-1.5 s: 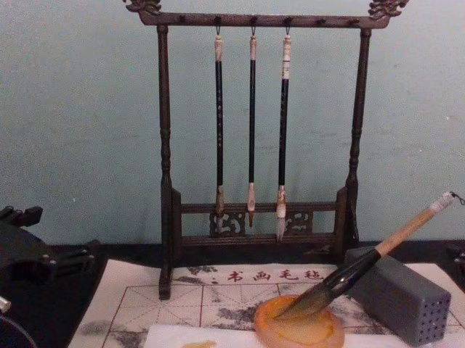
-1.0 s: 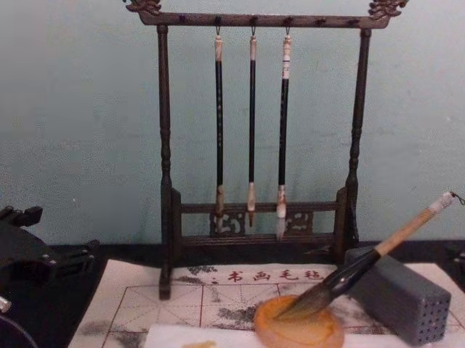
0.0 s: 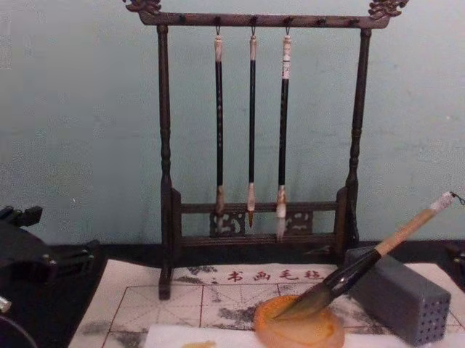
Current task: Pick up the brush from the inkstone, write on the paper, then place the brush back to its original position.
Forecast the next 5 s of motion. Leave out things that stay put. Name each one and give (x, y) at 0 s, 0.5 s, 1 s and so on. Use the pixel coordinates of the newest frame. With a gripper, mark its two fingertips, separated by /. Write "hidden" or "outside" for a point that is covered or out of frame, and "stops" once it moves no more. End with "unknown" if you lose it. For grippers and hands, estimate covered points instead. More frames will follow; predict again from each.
robot's right gripper: (452, 247)/outside (452, 247)/outside (452, 245)/outside (444, 235)/outside (430, 213)/outside (421, 203)/(460, 239) (405, 207)/(440, 248) (387, 203)/(420, 245) (384, 200)/(416, 242) (384, 200)/(416, 241) (387, 204)/(412, 236)

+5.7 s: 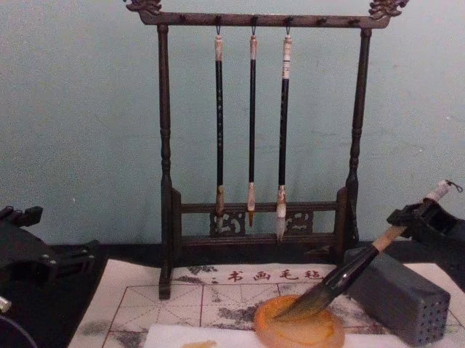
large calligraphy brush with wooden handle: (363, 257) (363, 252) (360, 235) (362, 228) (369, 223) (379, 220) (385, 204) (361, 192) (317, 190) (288, 206) (276, 224)
robot's right gripper: (398, 217)/(405, 225) (398, 217)/(405, 225) (394, 196)/(400, 204) (386, 181)/(394, 186) (392, 176)/(400, 181) (401, 175)/(410, 179) (410, 159)/(419, 163) (382, 143)/(391, 147) (335, 138)/(343, 141) (300, 149)/(309, 151) (291, 171)/(299, 171)

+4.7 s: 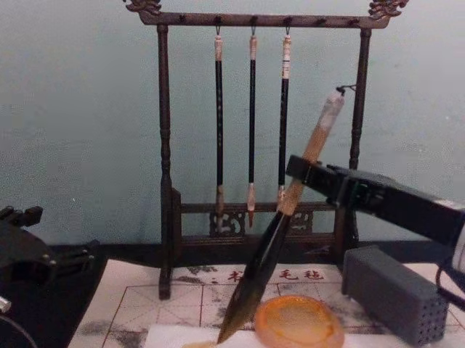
large calligraphy brush with wooden handle: (280, 217) (273, 229) (263, 231) (259, 235) (257, 239) (255, 244) (260, 241) (266, 239) (278, 225) (306, 196) (350, 190)
robot's right gripper: (296, 161)/(304, 162) (286, 176)/(296, 175) (274, 179)/(284, 178) (270, 182)/(279, 181) (266, 186)/(276, 184) (263, 191)/(273, 189) (267, 190)/(277, 188) (274, 188)/(284, 186) (280, 179)/(290, 178) (321, 139)/(330, 141) (377, 137)/(384, 143)

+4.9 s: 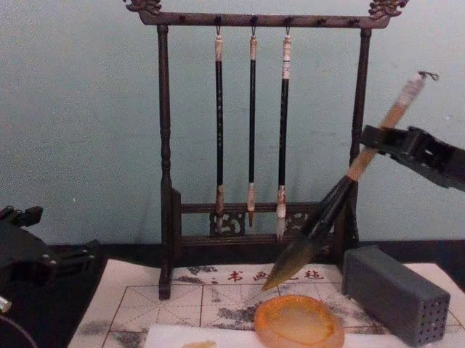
large calligraphy brush with wooden handle: (345, 184) (368, 212) (363, 236) (362, 244) (361, 252) (361, 259) (362, 262) stops
robot's right gripper: (368, 133)/(376, 138) (397, 166)/(404, 173) (396, 193)/(402, 201) (395, 205)/(401, 213) (399, 213)/(405, 222) (400, 221)/(406, 230) (401, 226)/(406, 235) (402, 229)/(407, 238) (400, 225)/(408, 239) (392, 214)/(413, 249) (389, 208)/(418, 255)

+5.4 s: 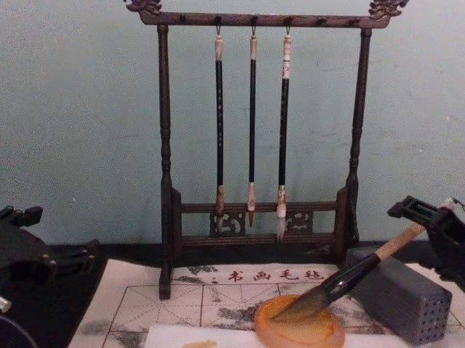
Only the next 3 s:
robot's right gripper: (397, 210)/(427, 257) (427, 218)/(463, 260) (405, 240)/(461, 248) (388, 273)/(449, 253) (387, 282)/(448, 259) stops

